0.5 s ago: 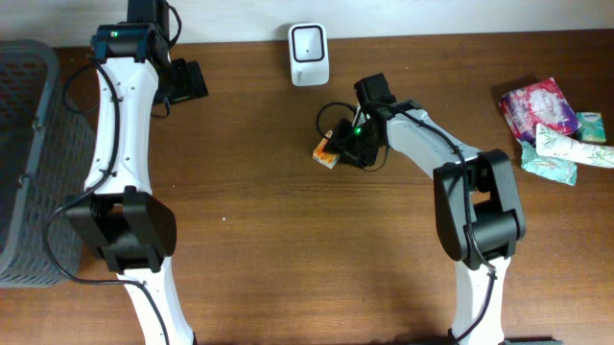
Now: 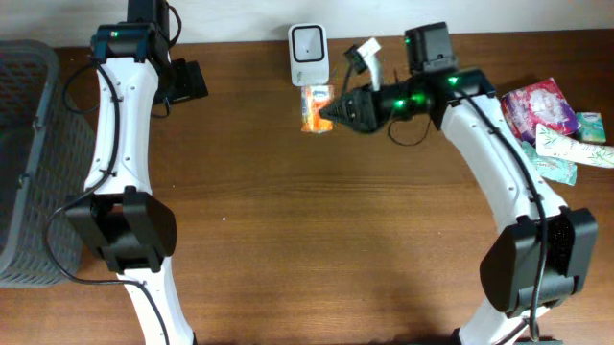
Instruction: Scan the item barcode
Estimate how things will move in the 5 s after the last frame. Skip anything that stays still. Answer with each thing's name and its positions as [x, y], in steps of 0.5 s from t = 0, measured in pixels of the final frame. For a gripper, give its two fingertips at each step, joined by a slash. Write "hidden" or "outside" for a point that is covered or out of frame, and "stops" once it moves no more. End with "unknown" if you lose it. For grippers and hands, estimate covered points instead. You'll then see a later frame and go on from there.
small orange tissue pack: [318, 108] hidden hidden hidden hidden hidden hidden [498, 132] stops
robot's right gripper: [322, 115]/[322, 114] [333, 115]/[333, 115] [335, 35]/[335, 35] [323, 45]/[323, 44] [318, 51]/[318, 50] [504, 74]/[504, 74] [504, 105]/[559, 109] [462, 236]/[522, 241] [463, 285]/[525, 286] [455, 304]/[516, 302] [431, 258]/[485, 242]

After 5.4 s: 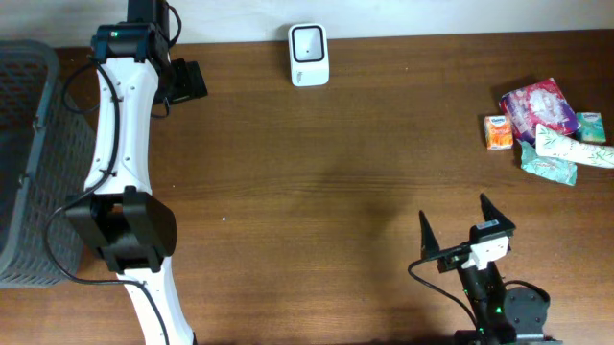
robot's left gripper: [149, 107]/[197, 94] [149, 107]/[197, 94] [149, 107]/[197, 94] [149, 107]/[197, 94] [190, 124]/[240, 120] [179, 214]/[230, 212] [179, 214]/[229, 215] [156, 219]/[207, 215] stops

